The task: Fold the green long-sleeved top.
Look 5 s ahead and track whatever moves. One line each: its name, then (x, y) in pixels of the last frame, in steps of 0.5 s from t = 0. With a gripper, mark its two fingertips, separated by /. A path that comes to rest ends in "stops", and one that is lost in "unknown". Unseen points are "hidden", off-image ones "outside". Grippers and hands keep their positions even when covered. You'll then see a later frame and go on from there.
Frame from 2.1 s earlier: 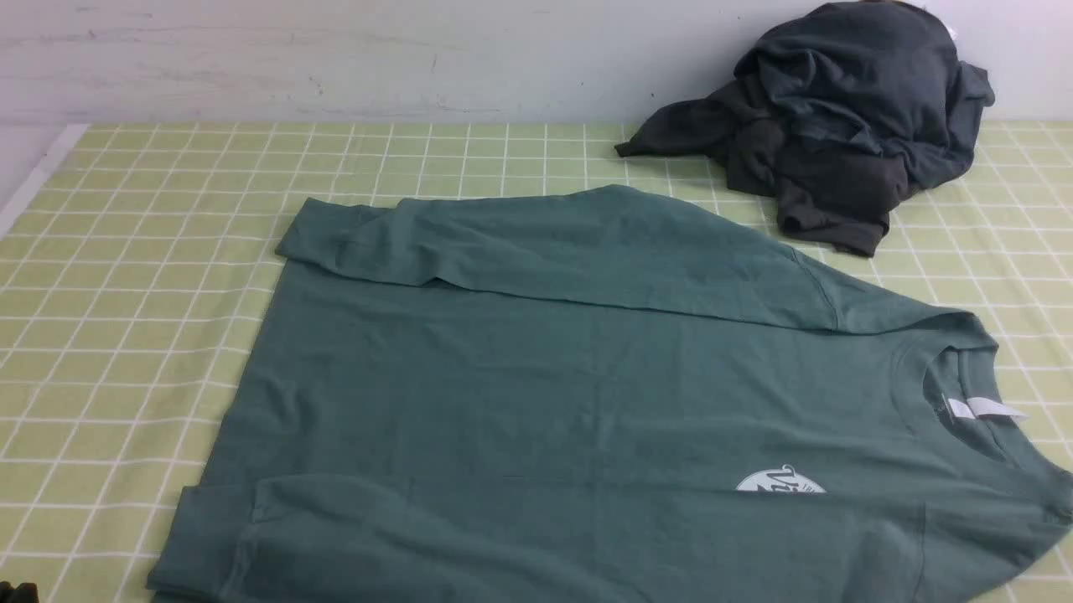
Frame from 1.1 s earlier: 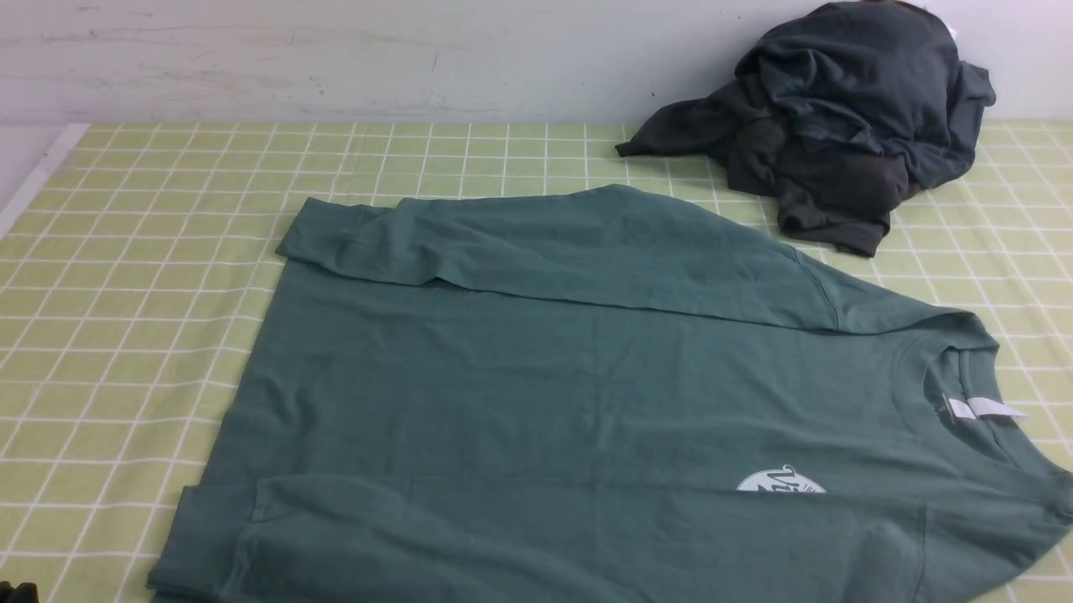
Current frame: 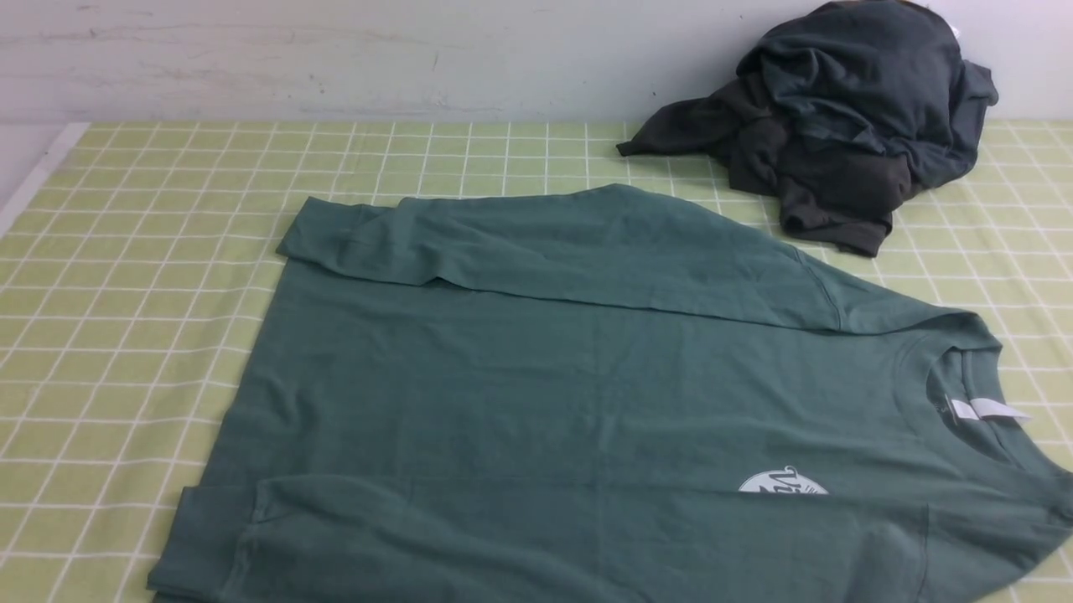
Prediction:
robot's left gripper: outside outside (191, 509)/(235, 512) (200, 502)/(239, 500) (211, 473)/(220, 473) (197, 475)/(231, 474) (230, 389)/(233, 389) (264, 186)/(267, 186) (279, 202)/(326, 205) (275, 230)/(319, 227) (285, 228)/(286, 228)
robot's right gripper: outside outside (909, 478)/(911, 476) (888, 471)/(889, 470) (886, 469)/(888, 468) (883, 469)/(884, 467) (882, 469)/(884, 467) (882, 469)/(884, 467) (881, 465)/(883, 464) (880, 450)/(881, 449) (879, 449)/(881, 448)

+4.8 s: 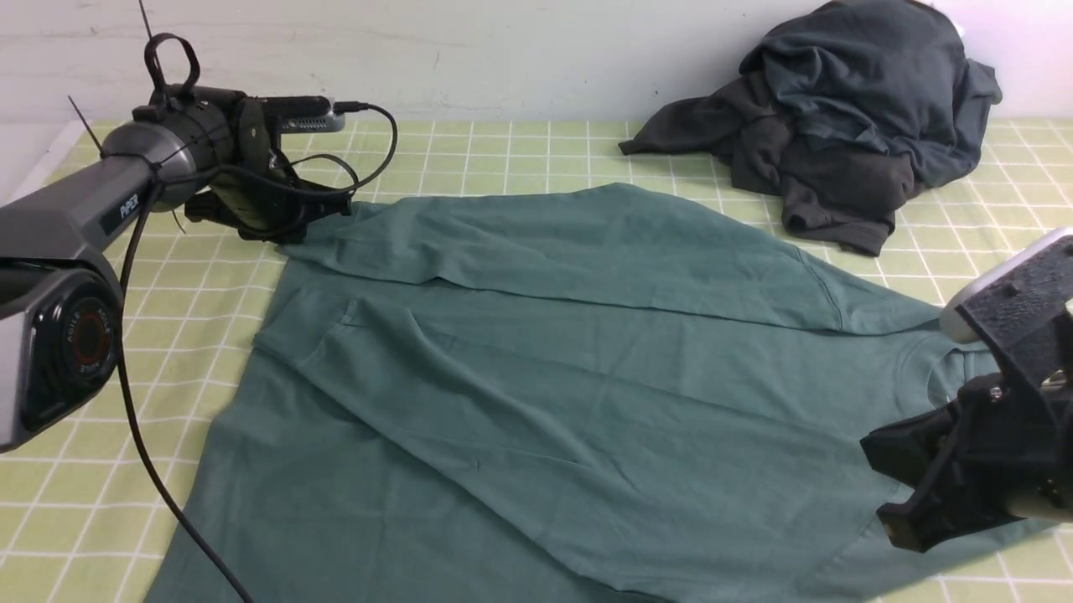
green long-sleeved top: (583, 415) (582, 414) (583, 422) (583, 423) (583, 424) (583, 424) (584, 423) (586, 422) (587, 422) (587, 408) (587, 364)
robot's left gripper: (291, 235)/(303, 235) (284, 150)/(284, 150) (221, 354)/(222, 354) (185, 430)/(237, 447) outside outside (150, 591)/(150, 591) (157, 582)/(157, 582) (175, 572)/(176, 572) (177, 571)/(177, 571) (187, 337)/(188, 337)
robot's right gripper: (879, 449)/(881, 448) (880, 455)/(882, 454) (878, 460)/(880, 459) (878, 487)/(880, 486) (867, 497)/(869, 496) (860, 505)/(862, 504) (859, 506)/(860, 504) (838, 497)/(840, 469) outside/(881, 565) (881, 563)/(881, 562) (888, 321)/(889, 320)

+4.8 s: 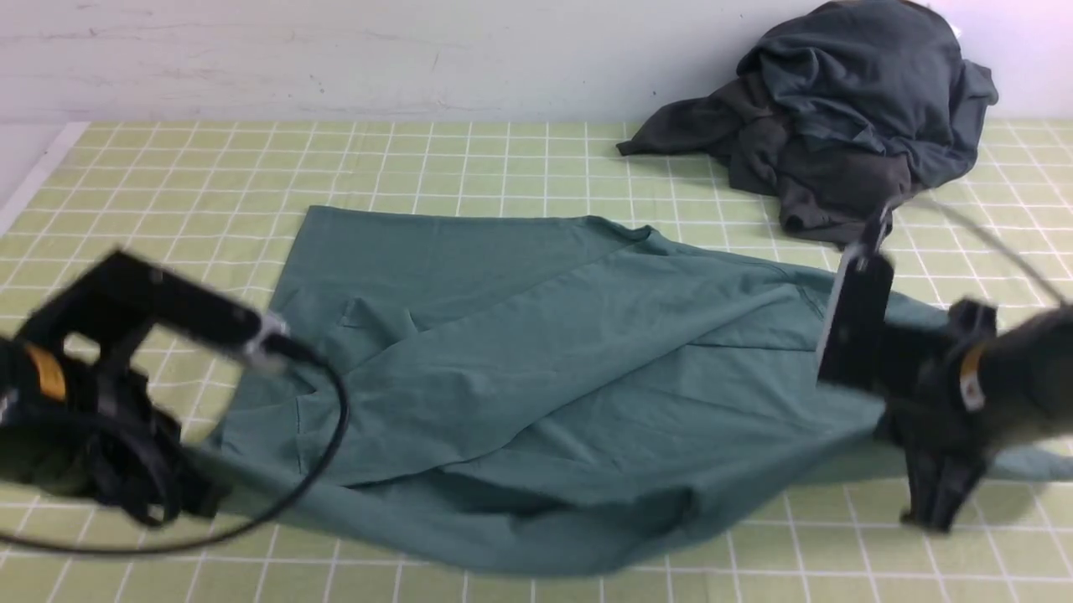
green long-sleeved top: (587, 384) (587, 324) (591, 298) (593, 303) (593, 303) (593, 303) (592, 295) (593, 296) (634, 299) (674, 296) (671, 301)
robot's left gripper: (169, 472)/(170, 473) (232, 169)/(234, 170) (299, 180)/(307, 181) (289, 171)/(324, 177) (289, 239)/(331, 246) (311, 228)/(318, 229) (313, 182)/(317, 182) (259, 68)/(299, 76) outside (68, 409)/(68, 409) (90, 513)/(90, 513)
robot's right gripper: (894, 439)/(895, 438) (847, 207)/(848, 206) (806, 218)/(815, 206) (871, 262)/(891, 253) (945, 339)/(959, 338) (932, 300)/(945, 298) (947, 300)/(961, 298) (950, 330)/(1011, 331) (953, 351)/(969, 351) outside (589, 166)/(596, 167)

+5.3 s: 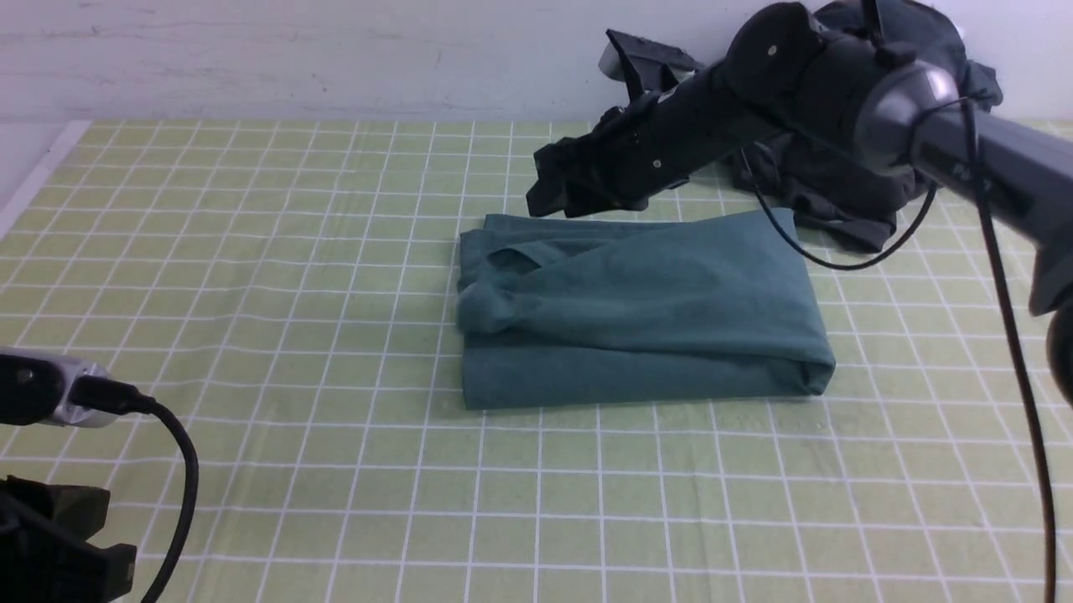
robot's left gripper: (92, 508)/(92, 508) (93, 480)/(93, 480) (96, 475)/(96, 475) (76, 510)/(77, 510) (57, 491)/(57, 491) (58, 491)/(58, 491) (58, 491)/(58, 491) (58, 491)/(58, 491) (58, 491)/(58, 491) (58, 491)/(58, 491) outside
robot's right gripper: (533, 202)/(563, 205) (539, 286)/(549, 286) (448, 260)/(448, 260) outside outside (878, 523)/(878, 523) outside outside outside stops

